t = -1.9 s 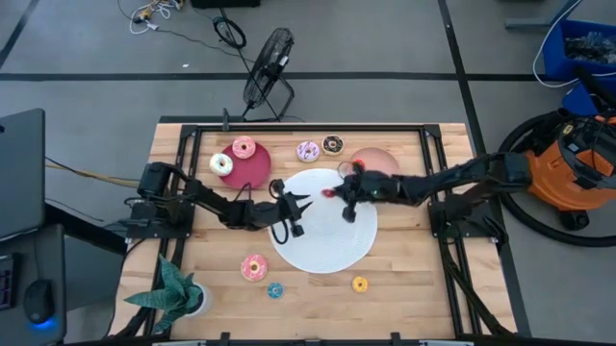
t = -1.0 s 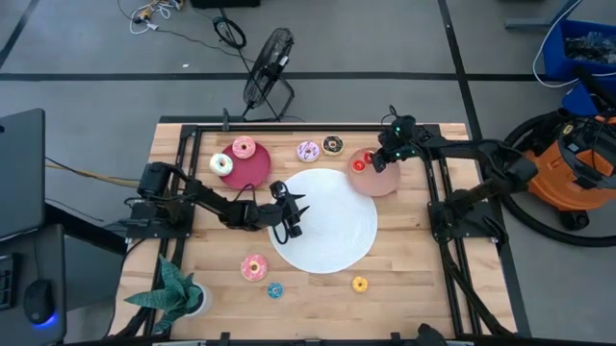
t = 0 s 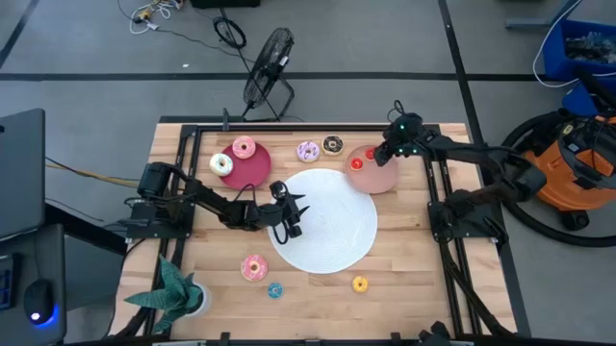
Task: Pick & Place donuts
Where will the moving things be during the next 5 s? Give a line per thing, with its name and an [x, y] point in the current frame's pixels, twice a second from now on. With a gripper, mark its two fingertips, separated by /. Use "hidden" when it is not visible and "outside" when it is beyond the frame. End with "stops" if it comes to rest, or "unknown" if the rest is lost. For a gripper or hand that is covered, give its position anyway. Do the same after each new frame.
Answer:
small red donut: [371, 154] [371, 154] [372, 154] [383, 161] hidden hidden hidden [372, 182] [356, 194] [343, 200] hidden
small red donut: [356, 163] [356, 163] [357, 165] hidden hidden [366, 176] [362, 178] [356, 181] [338, 195] [318, 204] [303, 208]
light pink plate: [372, 169] [372, 169] [372, 169] [381, 165] [381, 167] [379, 169] [376, 170] [370, 171] [348, 181] [325, 189] [308, 193]
robot's left gripper: [305, 196]/[309, 206] [305, 196]/[309, 206] [305, 196]/[309, 206] [305, 196]/[309, 206] [305, 196]/[309, 206] [305, 196]/[309, 206] [305, 196]/[309, 206] [304, 195]/[308, 204] [297, 193]/[302, 202] [281, 193]/[287, 202] [270, 192]/[277, 201]
robot's right gripper: [374, 149]/[382, 144] [366, 181]/[369, 171] [363, 190]/[365, 183] [363, 191]/[363, 186] [364, 190]/[364, 185] [366, 192]/[369, 182] [368, 189]/[369, 186] [365, 192]/[365, 192] [348, 212]/[348, 211] [326, 216]/[326, 216] [314, 219]/[314, 219]

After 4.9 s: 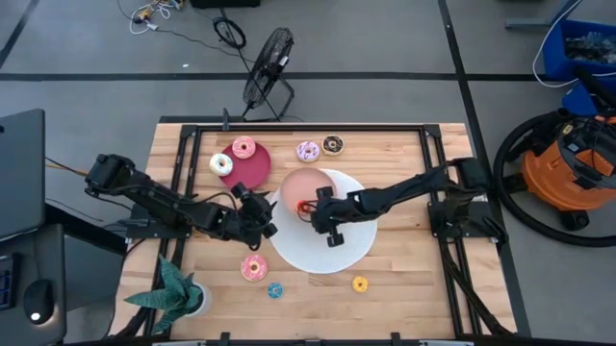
purple donut: [308, 151] [308, 151] [308, 151] [308, 151] [308, 151] [308, 151] [306, 152] [303, 150] hidden hidden [263, 153]
robot's left gripper: [270, 192]/[277, 201] [270, 192]/[277, 201] [271, 195]/[278, 204] [271, 199]/[278, 208] [282, 170]/[291, 176] [299, 136]/[310, 143] [296, 148]/[305, 153] [297, 151]/[300, 152] [275, 147]/[276, 148] [252, 153]/[254, 153] [257, 152]/[258, 152]
robot's right gripper: [314, 219]/[314, 219] [315, 221]/[314, 220] [327, 223]/[323, 210] [365, 242]/[364, 227] [365, 235]/[366, 220] [362, 229]/[363, 213] [364, 233]/[364, 218] [369, 243]/[367, 228] [370, 248]/[368, 232] stops

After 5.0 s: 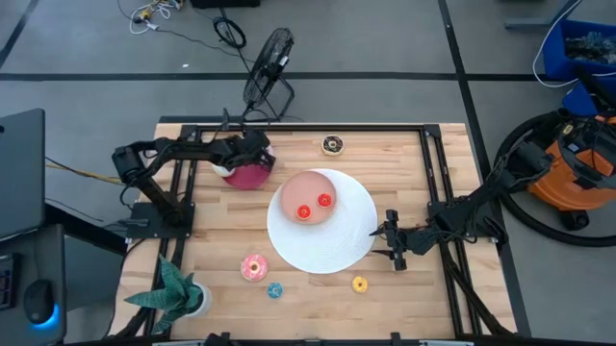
robot's left gripper: [257, 152]/[258, 152] [255, 149]/[262, 153] [248, 146]/[260, 152] [247, 156]/[257, 163] [260, 211]/[267, 220] [251, 243]/[258, 252] [283, 278]/[285, 290] [271, 279]/[273, 290] [277, 284]/[277, 289] [296, 258]/[296, 258] [304, 180]/[304, 180]

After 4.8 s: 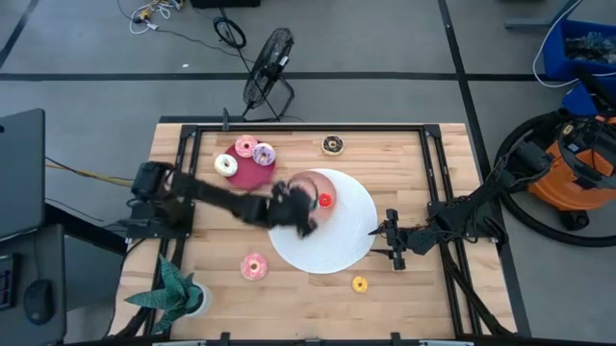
robot's left gripper: [310, 201]/[310, 202] [300, 178]/[301, 178] [299, 177]/[302, 179] [296, 171]/[303, 178] [297, 208]/[302, 218] [264, 224]/[271, 232] [263, 216]/[269, 221] [272, 219]/[277, 224] stops
robot's right gripper: [370, 251]/[368, 235] [371, 250]/[369, 235] [371, 250]/[369, 235] [371, 250]/[369, 235] [370, 250]/[369, 235] [358, 235]/[358, 220] [345, 150]/[353, 139] [331, 145]/[341, 135] [337, 148]/[343, 141] [340, 146]/[341, 146] [337, 146]/[344, 139]

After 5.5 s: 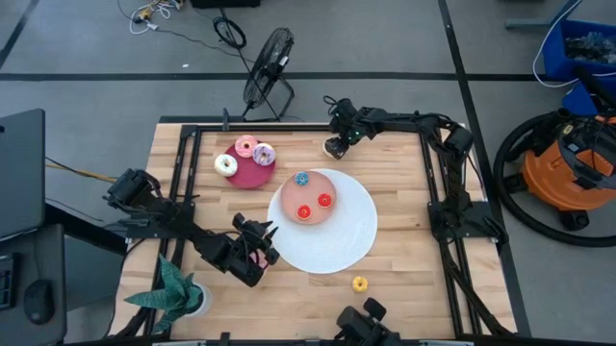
chocolate donut: [332, 148] [322, 149] [316, 168] [312, 180] [313, 181] [314, 184] [316, 187] [276, 182] [252, 174] [242, 168] [246, 165]
robot's left gripper: [273, 222]/[278, 227] [273, 219]/[278, 224] [273, 197]/[282, 201] [299, 183]/[314, 195] [299, 173]/[314, 184] [302, 173]/[315, 184] [311, 183]/[313, 186] [278, 183]/[279, 184] [235, 179]/[236, 179] [240, 170]/[241, 170] [244, 165]/[246, 165]
robot's right gripper: [337, 146]/[342, 141] [329, 146]/[329, 146] [323, 167]/[323, 167] [322, 176]/[322, 176] [322, 180]/[322, 180] [322, 185]/[322, 185] [322, 187]/[322, 186] [329, 194]/[334, 179] [332, 209]/[335, 193] stops

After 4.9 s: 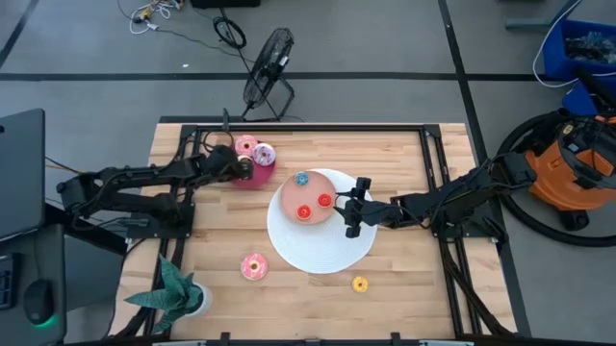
chocolate donut: [244, 165] [253, 165] [260, 165] [258, 168] [257, 168] [253, 167] [252, 167] hidden hidden hidden hidden
robot's left gripper: [242, 168]/[243, 168] [255, 167]/[256, 167] [258, 166]/[260, 166] [256, 170]/[257, 170] [252, 169]/[259, 170] [247, 165]/[255, 167] [247, 158]/[258, 162] [242, 152]/[253, 159] [251, 173]/[256, 181] [251, 167]/[255, 174] [245, 161]/[252, 171]

